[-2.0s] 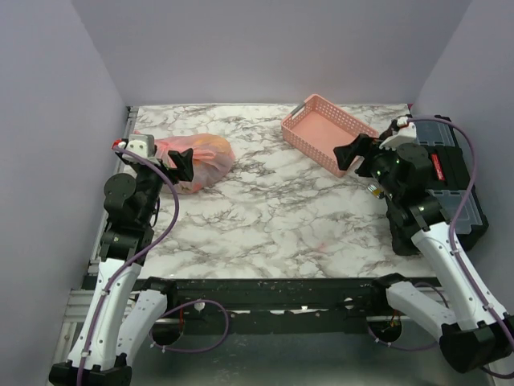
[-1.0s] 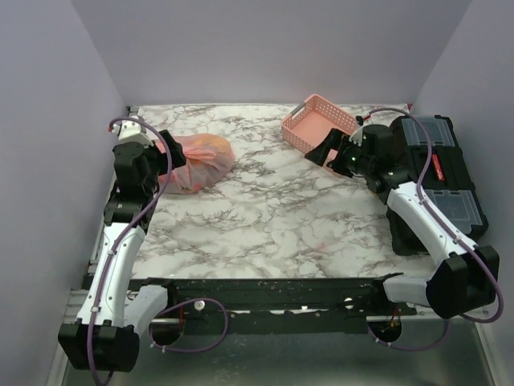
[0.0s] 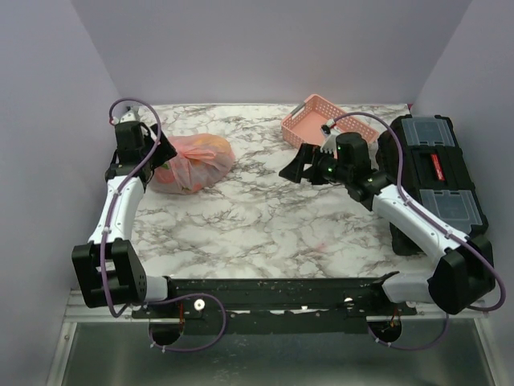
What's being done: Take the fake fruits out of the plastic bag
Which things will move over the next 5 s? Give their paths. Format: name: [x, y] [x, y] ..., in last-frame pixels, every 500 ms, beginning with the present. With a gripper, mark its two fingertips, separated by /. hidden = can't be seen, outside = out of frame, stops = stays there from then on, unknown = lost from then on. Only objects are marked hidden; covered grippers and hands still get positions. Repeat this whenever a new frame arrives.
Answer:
pink plastic bag: [191, 163] [196, 165] [201, 167] [207, 169] [212, 171] [217, 173] [218, 177] [220, 182] stops
robot's left gripper: [152, 159]/[172, 148] [154, 158]/[176, 151] [168, 159]/[180, 156] [198, 163]/[198, 163] [239, 187]/[239, 187] [267, 209]/[272, 210] [212, 149]/[239, 150] [210, 163]/[232, 167] [220, 167]/[231, 169] [232, 171]/[232, 171] [236, 175]/[237, 175]
robot's right gripper: [281, 173]/[300, 174] [280, 174]/[300, 175] [281, 174]/[300, 175] [281, 174]/[300, 175] [281, 176]/[300, 178] [283, 182]/[304, 182] [279, 186]/[300, 186] [268, 192]/[289, 191] [266, 193]/[288, 192] [265, 193]/[287, 192] [258, 195]/[279, 193]

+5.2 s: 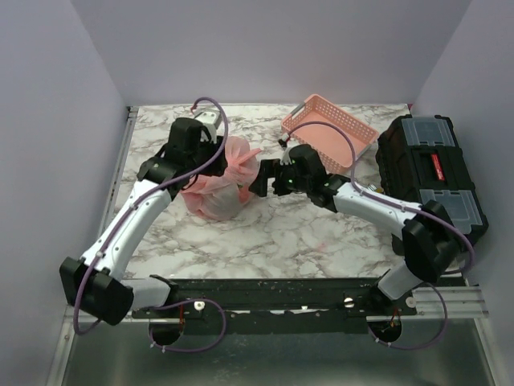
pink plastic bag: [222, 181] [220, 180] [219, 180] [225, 188] [233, 199] [239, 205] stops
yellow fake banana: hidden hidden hidden hidden hidden hidden hidden [240, 188] [236, 183] stops
green fake melon: [222, 202] [222, 202] [222, 201] [230, 211] [243, 223] [252, 226] stops
yellow-orange fake fruit: hidden [219, 146] [217, 147] [231, 153] hidden hidden hidden hidden hidden hidden hidden
robot's left gripper: [214, 161]/[227, 163] [180, 151]/[206, 150] [179, 151]/[205, 149] [201, 159]/[225, 159] [228, 168]/[248, 173] [238, 177]/[256, 184] [236, 181]/[250, 186] [236, 181]/[236, 181] [222, 168]/[223, 168] stops
robot's right gripper: [250, 188]/[271, 185] [221, 177]/[243, 169] [226, 175]/[236, 171] [241, 191]/[242, 191] [251, 200]/[252, 199] [258, 203]/[258, 202] [260, 204]/[260, 204] [261, 206]/[261, 205] [266, 212]/[268, 210] [244, 195]/[259, 184] [237, 196]/[247, 188]

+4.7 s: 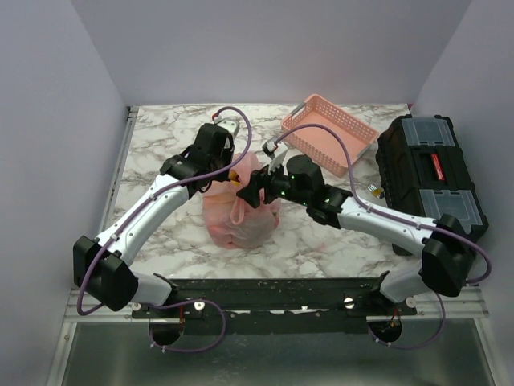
robot's left gripper: [225, 169]/[226, 169] [226, 169]/[226, 169] [216, 166]/[216, 166] [216, 165]/[216, 165] [224, 156]/[247, 164] [236, 175]/[257, 180] [246, 173]/[252, 173] [224, 151]/[225, 151] [213, 155]/[213, 155] stops
robot's right gripper: [237, 193]/[251, 182] [240, 194]/[246, 190] [256, 198]/[256, 198] [264, 205]/[264, 205] [265, 207]/[265, 207] [265, 207]/[265, 207] [266, 207]/[266, 207] [267, 214]/[267, 214] [260, 214]/[262, 212] [237, 199]/[253, 187] [224, 210]/[241, 193]

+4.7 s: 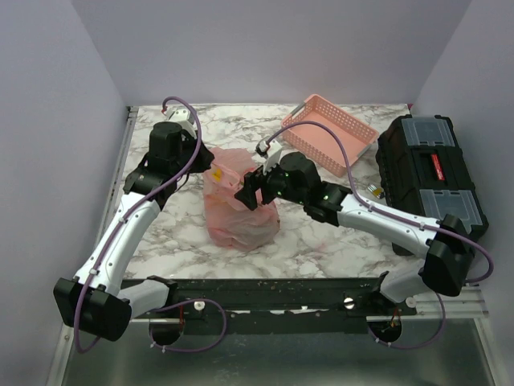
pink plastic bag: [239, 202] [238, 201] [238, 201] [238, 200] [237, 201] [236, 201] [237, 200] [238, 200] [236, 199] [228, 195] [228, 196]
yellow fake banana: [225, 179] [225, 179] [225, 179] hidden hidden [230, 198] [230, 196] [229, 195] [228, 194] [223, 191] [220, 192]
robot's left gripper: [212, 155]/[212, 154] [212, 155]/[212, 154] [209, 154]/[210, 154] [205, 153]/[205, 153] [204, 156]/[204, 156] [204, 163]/[204, 163] [203, 156]/[203, 156] [204, 156]/[204, 156] [201, 155]/[201, 155] [185, 153]/[185, 153] [177, 154]/[177, 154]
robot's right gripper: [235, 196]/[252, 182] [219, 210]/[236, 193] [235, 200]/[247, 190] [252, 198]/[252, 198] [241, 230]/[241, 230] [228, 265]/[228, 264] [230, 258]/[233, 250] [225, 212]/[236, 197] [227, 220]/[229, 216] [238, 240]/[238, 240] [244, 256]/[244, 256]

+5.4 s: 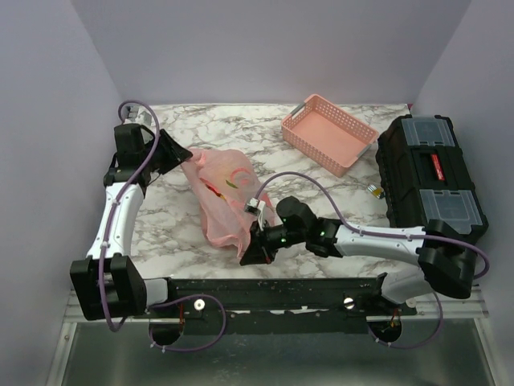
pink plastic bag: [230, 198] [231, 198] [232, 198] [228, 194] [216, 187] [212, 191] [215, 198] [210, 193] stops
yellow fake banana: [221, 194] [226, 197] [226, 197] [222, 190] [210, 177] [211, 172] [209, 187] [210, 197] stops
robot's left gripper: [182, 158]/[190, 152] [183, 174]/[205, 169] [199, 177]/[215, 175] [217, 128]/[217, 128] [204, 85]/[204, 85] [228, 113]/[238, 108] [200, 154]/[224, 157] [175, 176]/[204, 174] [166, 176]/[190, 174] [120, 179]/[152, 168] [109, 188]/[143, 175]
robot's right gripper: [240, 262]/[240, 262] [239, 256]/[239, 256] [239, 254]/[239, 254] [237, 257]/[237, 257] [231, 256]/[231, 256] [224, 253]/[224, 253] [227, 257]/[228, 256] [224, 260]/[230, 248] [225, 235]/[242, 215] [192, 193]/[214, 174] [164, 178]/[186, 158]

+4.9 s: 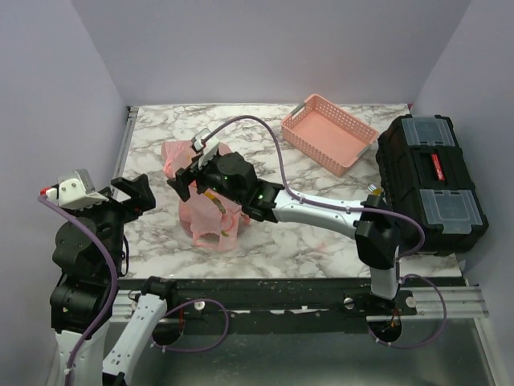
pink plastic bag: [210, 193] [210, 189] [217, 195] [217, 195] [221, 189] [223, 167] [230, 197] [234, 201] [232, 200] [234, 199] [238, 198]
yellow fake banana: [210, 196] [209, 191] [206, 177] [206, 177] [215, 175] [234, 158] [240, 174] stops
green fake melon: [218, 208] [218, 208] [219, 207] [220, 207] [226, 206] hidden [226, 212] [230, 215] [232, 216] stops
dark red fake grapes: hidden hidden [218, 184] [220, 183] [229, 180] [242, 169] [236, 190] stops
yellow-orange fake fruit: hidden hidden [208, 163] [210, 163] [214, 160] [226, 153] hidden [230, 166] [229, 165] [228, 165] hidden
red fake fruit: hidden hidden hidden hidden [209, 182] [213, 163] [218, 183] [219, 182] [221, 182] [222, 182] hidden
robot's left gripper: [109, 186]/[143, 174] [122, 190]/[156, 180] [171, 203]/[198, 199] [193, 228]/[212, 212] [213, 214]/[216, 212] [196, 141]/[196, 141] [208, 196]/[208, 196] [218, 213]/[218, 213] [219, 210]/[219, 210] [227, 212]/[228, 211] [215, 214]/[229, 213]
robot's right gripper: [168, 181]/[191, 161] [183, 164]/[185, 163] [218, 143]/[218, 143] [231, 147]/[231, 147] [250, 144]/[250, 144] [293, 117]/[293, 117] [301, 150]/[303, 149] [283, 201]/[302, 193] [232, 205]/[247, 201] [241, 187]/[258, 188] [268, 223]/[284, 221]

